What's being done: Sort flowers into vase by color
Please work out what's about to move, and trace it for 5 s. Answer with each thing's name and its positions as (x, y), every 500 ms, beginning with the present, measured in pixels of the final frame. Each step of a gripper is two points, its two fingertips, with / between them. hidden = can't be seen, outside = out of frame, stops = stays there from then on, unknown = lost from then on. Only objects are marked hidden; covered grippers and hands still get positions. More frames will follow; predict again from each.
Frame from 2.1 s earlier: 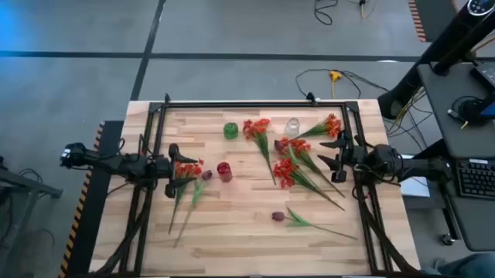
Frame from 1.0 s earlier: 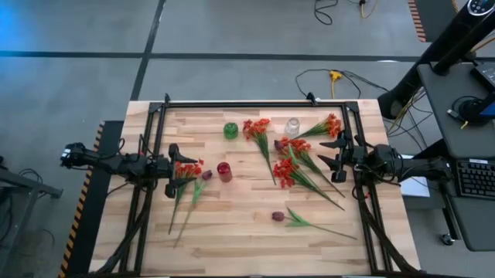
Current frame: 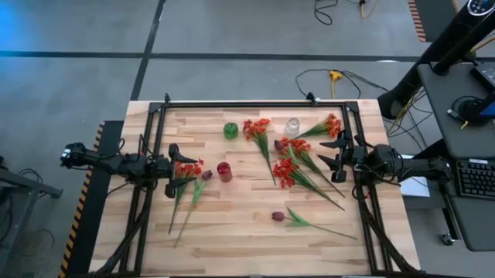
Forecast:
robot's left gripper: (198, 163)/(197, 178) (197, 162)/(197, 178) (194, 158)/(191, 171) (194, 152)/(192, 159) (202, 162)/(200, 168) (213, 160)/(214, 173) (218, 160)/(222, 174) (216, 156)/(220, 169) (214, 153)/(218, 166) stops
robot's right gripper: (314, 158)/(315, 147) (314, 158)/(315, 147) (314, 153)/(314, 146) (312, 149)/(315, 143) (311, 162)/(311, 155) (307, 160)/(307, 152) (306, 166)/(308, 158) (306, 181)/(308, 173) (295, 179)/(295, 170) (290, 177)/(292, 167) (289, 175)/(293, 162)

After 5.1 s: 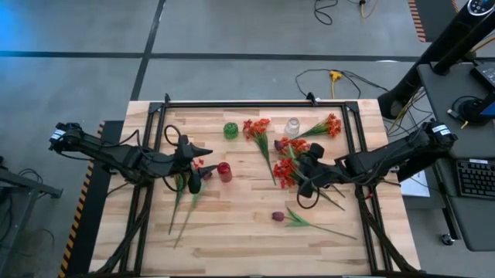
red flower bunch: (297, 178) (297, 178) (297, 179) (297, 178) (298, 177) (298, 178) (297, 178) (297, 178) (297, 177) (296, 175) (293, 169)
robot's right gripper: (290, 176)/(295, 161) (305, 188)/(310, 174) (302, 187)/(306, 175) (302, 185)/(304, 179) (303, 181)/(303, 181) (302, 182)/(303, 177) (301, 183)/(302, 178) (299, 185)/(302, 176) (299, 183)/(301, 178) (300, 181)/(300, 181) (292, 174)/(292, 174)

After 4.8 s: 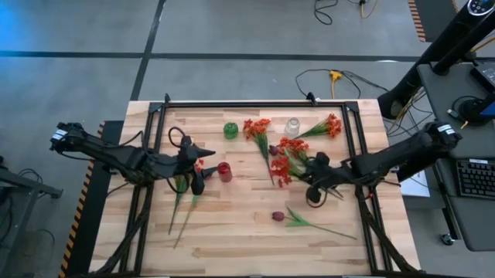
red flower bunch: (295, 173) (290, 164) (285, 155) (261, 145) (241, 142) (235, 142) (229, 141) (223, 141) (219, 141) (216, 144) (215, 145)
robot's left gripper: (216, 153)/(220, 166) (211, 145)/(216, 159) (205, 145)/(211, 158) (192, 136)/(200, 148) (183, 135)/(192, 146) stops
robot's right gripper: (299, 177)/(299, 177) (284, 169)/(284, 169) (275, 159)/(275, 159) (253, 154)/(253, 154) (234, 150)/(234, 150) (227, 147)/(227, 147) (225, 146)/(225, 146) (224, 147)/(224, 147) (219, 146)/(219, 146) (217, 149)/(217, 149) (216, 149)/(216, 149)

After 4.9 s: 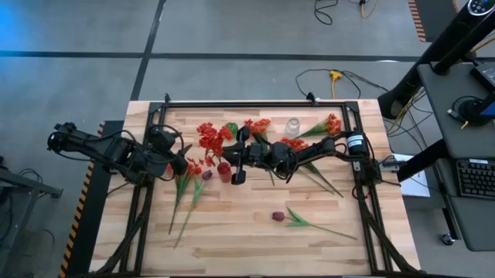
robot's left gripper: (183, 134)/(192, 144) (183, 134)/(192, 144) (183, 134)/(192, 144) (183, 134)/(192, 144) (183, 134)/(192, 145) (184, 135)/(193, 145) (186, 140)/(195, 150) (190, 163)/(195, 174) (174, 189)/(181, 199) (174, 196)/(180, 207) (174, 197)/(182, 208)
robot's right gripper: (216, 150)/(216, 149) (215, 152)/(216, 148) (212, 160)/(213, 150) (215, 162)/(217, 150) (230, 157)/(232, 145) (261, 161)/(265, 151) (283, 187)/(284, 176) (289, 201)/(288, 190) (293, 224)/(291, 213) (293, 228)/(293, 216) (292, 221)/(293, 211)

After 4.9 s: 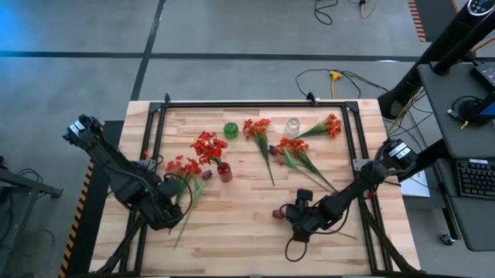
purple tulip: (302, 221) (304, 220) (298, 216) (291, 212) (283, 192) (274, 169) (267, 146) (264, 126) (264, 115) (265, 107) (251, 97)
robot's left gripper: (174, 197)/(181, 208) (174, 197)/(182, 207) (175, 197)/(183, 206) (177, 195)/(185, 205) (179, 194)/(187, 204) (181, 194)/(190, 204) (181, 194)/(189, 204) (180, 194)/(189, 204) stops
robot's right gripper: (291, 222)/(292, 211) (293, 218)/(293, 215) (292, 217)/(292, 216) (280, 212)/(280, 211) (261, 189)/(261, 189) (261, 164)/(261, 164) (260, 137)/(260, 137) (260, 119)/(260, 118) (266, 103)/(266, 103) (265, 103)/(265, 103) (257, 93)/(257, 93)

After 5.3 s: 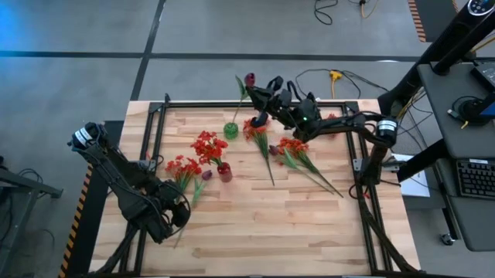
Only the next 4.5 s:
purple tulip: (243, 92) (238, 91) (238, 91) (238, 91) (236, 90) (234, 89) (234, 90) (233, 93) stops
robot's right gripper: (246, 86)/(246, 86) (241, 86)/(241, 85) (240, 85)/(240, 85) (240, 86)/(240, 85) (240, 85)/(240, 85) (236, 83)/(236, 83) (236, 85)/(237, 84) (235, 87)/(235, 87) (233, 89)/(233, 89) (232, 90)/(232, 90)

